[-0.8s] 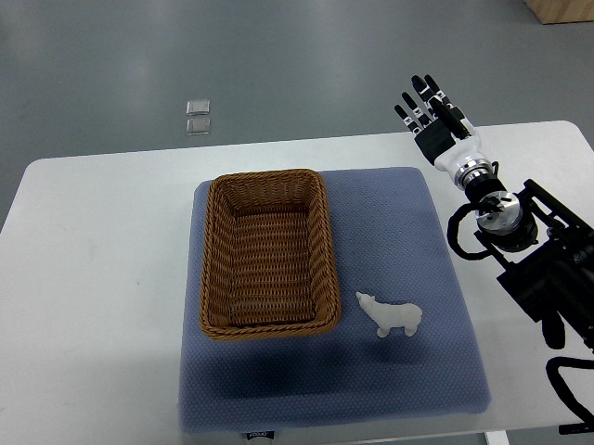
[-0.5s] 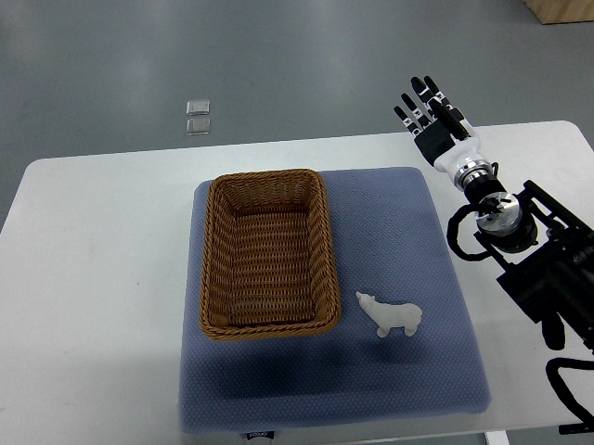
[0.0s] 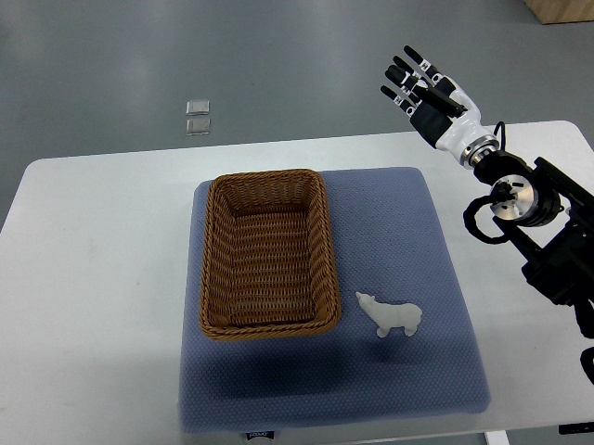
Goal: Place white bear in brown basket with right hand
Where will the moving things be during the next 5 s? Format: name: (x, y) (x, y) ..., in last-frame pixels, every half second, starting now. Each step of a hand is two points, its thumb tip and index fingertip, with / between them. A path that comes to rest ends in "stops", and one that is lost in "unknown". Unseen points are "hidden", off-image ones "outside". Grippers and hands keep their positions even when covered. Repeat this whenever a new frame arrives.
white toy bear: (391, 314) (391, 314) (391, 314) (391, 314) (391, 314) (391, 314) (392, 310) (393, 304) (383, 208) (373, 111) (267, 173)
five-fingered robot hand: (417, 90)/(407, 48) (418, 153)/(398, 109) (419, 217)/(389, 170) (420, 280)/(380, 231) (411, 305)/(376, 255) (402, 331)/(373, 279) (396, 323)/(376, 284) (391, 314)/(380, 288) (382, 217)/(370, 189) (374, 121)/(360, 90) (265, 183)/(251, 156)

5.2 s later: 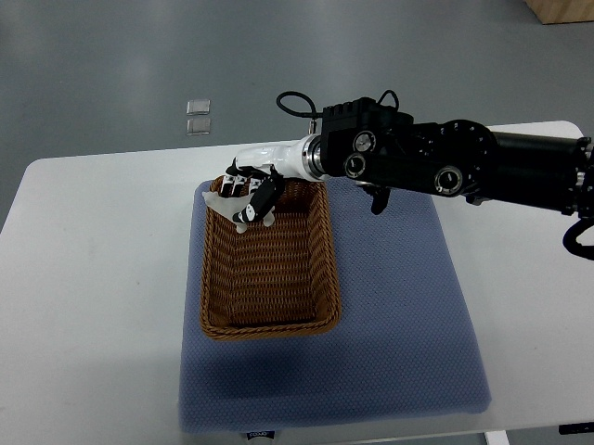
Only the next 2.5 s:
white toy bear: (239, 209) (251, 239) (255, 241) stops
five-fingered robot hand: (237, 218)/(224, 193) (248, 248)/(236, 225) (259, 256)/(236, 211) (273, 203)/(245, 149) (344, 51)/(375, 23) (428, 80)/(424, 60)

